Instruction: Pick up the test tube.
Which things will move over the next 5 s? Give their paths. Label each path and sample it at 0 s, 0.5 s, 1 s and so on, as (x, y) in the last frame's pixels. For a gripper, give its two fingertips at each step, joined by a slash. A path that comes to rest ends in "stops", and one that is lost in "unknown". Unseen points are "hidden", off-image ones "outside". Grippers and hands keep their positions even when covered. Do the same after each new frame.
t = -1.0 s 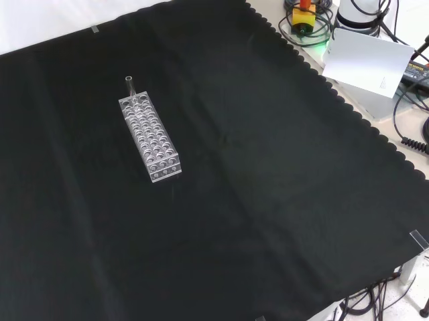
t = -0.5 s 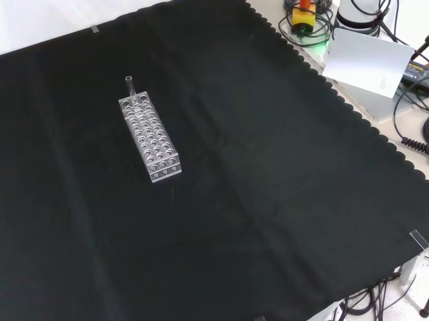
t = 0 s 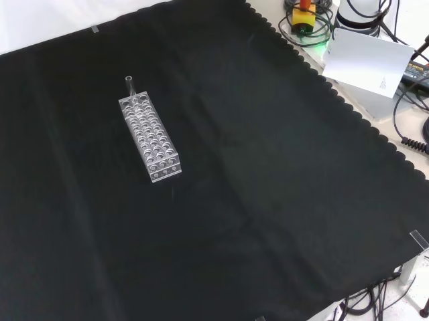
robot gripper: outside outside (138, 7)/(188, 16) (116, 36)/(168, 40) (108, 50)/(154, 52) (100, 64)/(141, 64) (106, 73)/(143, 72) (111, 83)/(145, 80) (117, 91)/(147, 87) (121, 92)/(146, 89) (124, 94)/(146, 91)

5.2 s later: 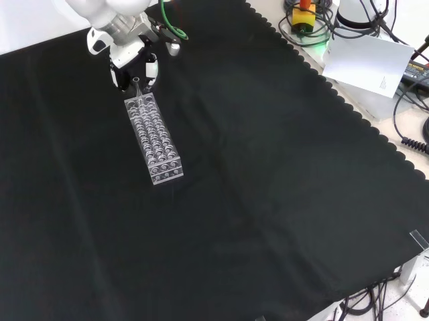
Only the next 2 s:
clear glass test tube: (140, 99) (137, 96) (132, 89) (127, 82) (122, 74)
robot gripper: (126, 94)/(146, 92) (123, 89)/(142, 88) (119, 82)/(137, 82) (113, 75)/(132, 75) (108, 68)/(126, 68)

